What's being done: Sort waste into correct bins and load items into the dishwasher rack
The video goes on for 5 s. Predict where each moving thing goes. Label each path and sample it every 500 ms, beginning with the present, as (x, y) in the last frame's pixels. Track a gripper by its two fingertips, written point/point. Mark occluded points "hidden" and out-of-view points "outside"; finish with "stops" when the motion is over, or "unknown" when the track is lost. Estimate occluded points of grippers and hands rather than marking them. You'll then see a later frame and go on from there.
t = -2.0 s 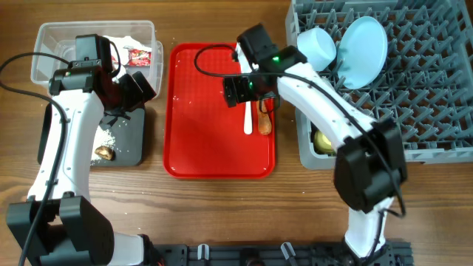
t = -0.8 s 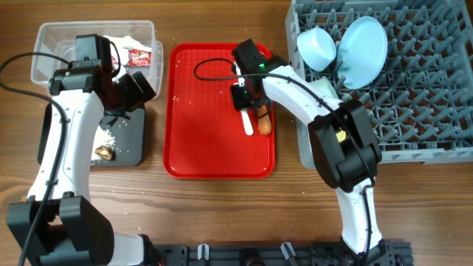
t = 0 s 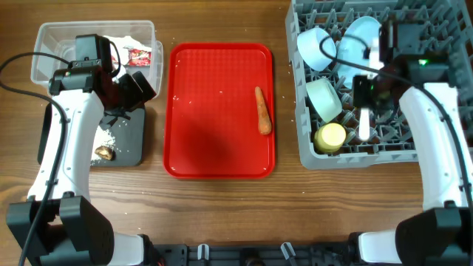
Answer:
white plastic spoon: (364, 115) (357, 123) (353, 128) stops
orange carrot: (263, 112) (263, 112) (263, 112) (263, 112) (259, 113) (249, 115) (239, 118) (166, 119) (78, 119) (96, 129) (100, 132)
robot's left gripper: (118, 115)/(149, 94) (118, 115)/(149, 94) (127, 107)/(156, 86) (216, 97)/(249, 88) (240, 113)/(270, 106) (239, 118)/(259, 115) (232, 118)/(240, 118) (186, 108)/(193, 106) (80, 127)/(84, 120) (96, 141)/(100, 124) (80, 120)/(95, 95)
robot's right gripper: (362, 100)/(366, 100) (352, 101)/(381, 105) (345, 64)/(380, 68) (342, 66)/(381, 71) (341, 75)/(380, 80) (341, 75)/(380, 80) (341, 76)/(380, 81) (341, 75)/(380, 80) (341, 75)/(380, 80) (341, 73)/(380, 80) (340, 72)/(380, 75)

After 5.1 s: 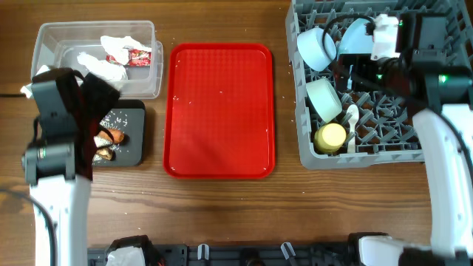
robot's left gripper: (81, 108)/(105, 80) (100, 104)/(134, 79) (100, 105)/(134, 80) (100, 105)/(134, 80) (100, 105)/(134, 80) (102, 115)/(136, 90) (88, 139)/(123, 124) (103, 143)/(137, 133) (108, 147)/(141, 136) stops
robot's right gripper: (333, 68)/(375, 65) (332, 70)/(379, 63) (329, 77)/(375, 67) (318, 142)/(356, 133) (320, 142)/(359, 132) stops

